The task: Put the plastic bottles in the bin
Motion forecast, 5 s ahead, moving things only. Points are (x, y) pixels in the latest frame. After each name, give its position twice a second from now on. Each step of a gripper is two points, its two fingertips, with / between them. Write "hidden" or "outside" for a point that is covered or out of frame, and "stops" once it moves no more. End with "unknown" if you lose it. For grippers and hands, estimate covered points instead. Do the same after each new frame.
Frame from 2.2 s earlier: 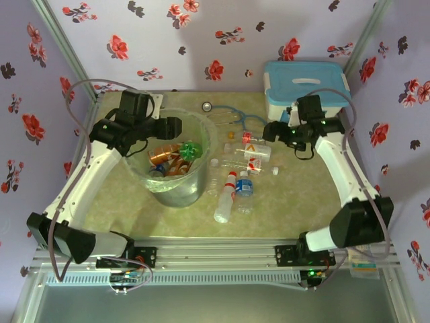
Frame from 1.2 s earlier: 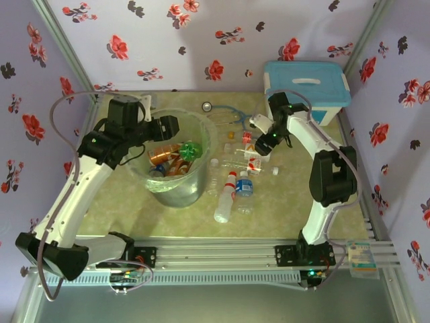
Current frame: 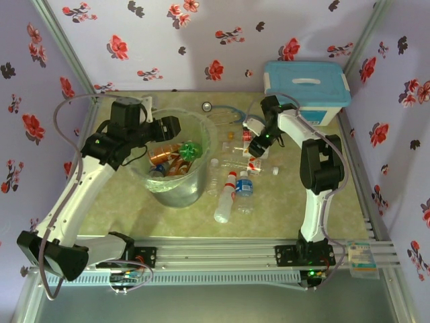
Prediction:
clear bottle with white and orange label: (247, 149) (247, 149) (245, 145) (246, 129) (246, 110) (236, 98) (216, 97) (202, 98) (179, 102) (160, 110) (162, 133)
robot's left gripper: (163, 126)/(178, 123) (164, 126)/(179, 123) (162, 123)/(177, 121) (162, 121)/(177, 118) (166, 101)/(179, 96) (194, 90)/(210, 85) (210, 83)/(222, 79) (210, 79)/(220, 76) (188, 73)/(199, 69) (159, 99)/(175, 103) (158, 123)/(172, 131)
robot's right gripper: (253, 154)/(262, 142) (253, 156)/(261, 146) (252, 152)/(260, 144) (255, 137)/(263, 129) (258, 119)/(268, 113) (242, 112)/(252, 106) (223, 113)/(232, 105) (217, 112)/(228, 103) (217, 106)/(237, 89) (239, 104)/(263, 92) (241, 107)/(264, 95)

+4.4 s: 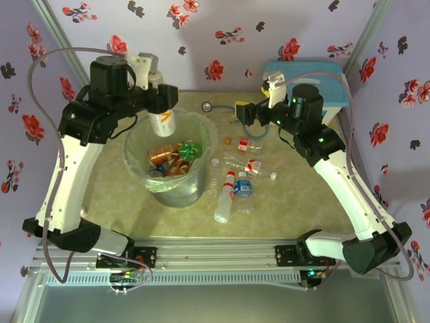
clear bottle with white and orange label: (160, 106) (162, 128) (163, 151) (163, 160) stops
clear bottle with red label and white cap: (249, 167) (249, 167) (249, 167) (249, 167) (249, 167) (249, 167) (249, 167) (249, 167) (249, 165) (253, 152) (259, 128)
robot's left gripper: (159, 87)/(176, 90) (158, 120)/(173, 128) (158, 121)/(175, 131) (164, 130)/(176, 135) (164, 126)/(179, 130) (162, 126)/(179, 129) (160, 128)/(177, 130) (159, 127)/(176, 129) (158, 126)/(175, 127) (157, 125)/(175, 126) (164, 108)/(180, 105)
robot's right gripper: (238, 103)/(261, 90) (241, 106)/(264, 94) (241, 107)/(264, 96) (242, 109)/(265, 97) (261, 142)/(283, 127) (267, 171)/(279, 153) (257, 177)/(267, 160) (254, 175)/(263, 161) (255, 174)/(262, 162) (257, 169)/(263, 158) (267, 142)/(278, 132)

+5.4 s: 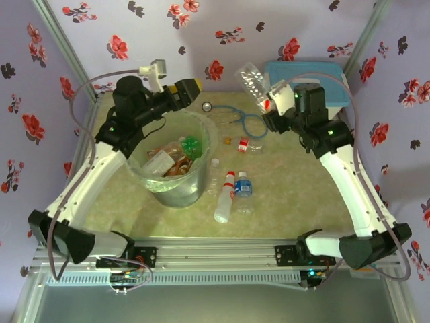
clear bottle with red label and white cap: (262, 96) (225, 96) (218, 93) (201, 84) (171, 91) (142, 123) (146, 138) (159, 132) stops
robot's left gripper: (187, 87)/(200, 82) (208, 82)/(220, 78) (211, 77)/(219, 74) (196, 68)/(205, 65) (145, 65)/(160, 66) (138, 103)/(153, 106) (145, 114)/(165, 121) (156, 116)/(172, 121) (160, 107)/(179, 111) (165, 110)/(190, 120) (170, 113)/(184, 120)
robot's right gripper: (267, 114)/(282, 104) (230, 114)/(242, 101) (224, 115)/(240, 98) (233, 106)/(258, 86) (252, 103)/(281, 87) (253, 110)/(281, 96) (255, 114)/(282, 100) stops

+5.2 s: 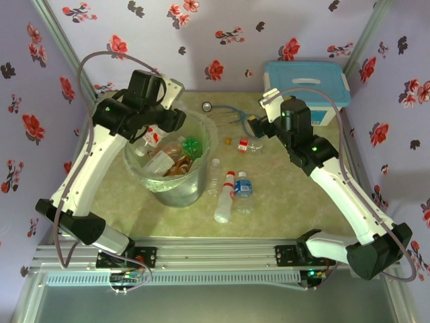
clear bottle with red label and white cap: (160, 130) (157, 139) (168, 150) (173, 150) stops
robot's left gripper: (167, 109)/(180, 116) (172, 121)/(183, 128) (170, 125)/(189, 133) (164, 126)/(177, 129) (171, 133)/(180, 134) (165, 128)/(182, 130) (157, 123)/(179, 124) (155, 118)/(178, 117) (152, 114)/(175, 112) (150, 111)/(171, 109) (150, 109)/(171, 106)
robot's right gripper: (256, 116)/(282, 102) (256, 116)/(282, 102) (256, 118)/(282, 104) (257, 118)/(283, 104) (263, 122)/(288, 110) (263, 149)/(276, 130) (257, 151)/(265, 131) (252, 155)/(259, 137) (252, 154)/(258, 139) (252, 150)/(257, 138) (251, 152)/(258, 135)

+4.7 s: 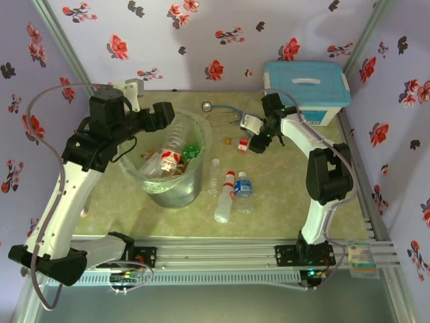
small bottle with orange cap: (245, 145) (245, 145) (245, 142) (252, 114) (243, 104) (230, 99) (217, 95) (194, 107) (171, 119) (148, 131) (154, 139)
robot's left gripper: (149, 109)/(171, 106) (151, 110)/(172, 107) (150, 110)/(172, 107) (160, 101)/(179, 96) (189, 90)/(207, 87) (208, 83)/(223, 81) (212, 81)/(222, 79) (186, 74)/(197, 71) (136, 100)/(153, 99) (143, 120)/(159, 120) (142, 120)/(160, 120)
robot's right gripper: (252, 147)/(258, 133) (250, 157)/(257, 141) (251, 153)/(255, 143) (255, 123)/(264, 113) (234, 109)/(245, 98) (219, 112)/(228, 98) (214, 112)/(231, 90) (229, 106)/(253, 84) (249, 109)/(275, 92) (250, 111)/(276, 95) (252, 115)/(277, 99)

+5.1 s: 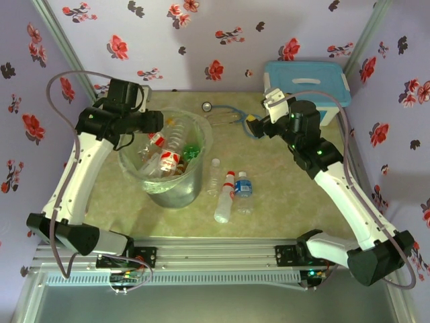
bottle with blue label: (244, 193) (244, 193) (244, 193) (244, 193) (244, 193) (243, 185) (241, 147) (238, 108) (224, 97) (208, 93) (174, 100)
robot's left gripper: (144, 120)/(158, 120) (154, 130)/(163, 130) (152, 127)/(164, 126) (144, 118)/(162, 116) (138, 115)/(158, 113) (140, 112)/(159, 110) (147, 108)/(165, 104) (181, 101)/(196, 98) (214, 88)/(229, 85) (213, 85)/(223, 83) (177, 92)/(189, 89)
robot's right gripper: (252, 115)/(278, 99) (258, 118)/(284, 104) (255, 153)/(278, 148) (246, 194)/(264, 193) (238, 201)/(258, 201) (242, 202)/(255, 202) (251, 175)/(263, 177) (242, 125)/(252, 125) (215, 112)/(223, 111) (209, 112)/(218, 110) (209, 99)/(222, 98)

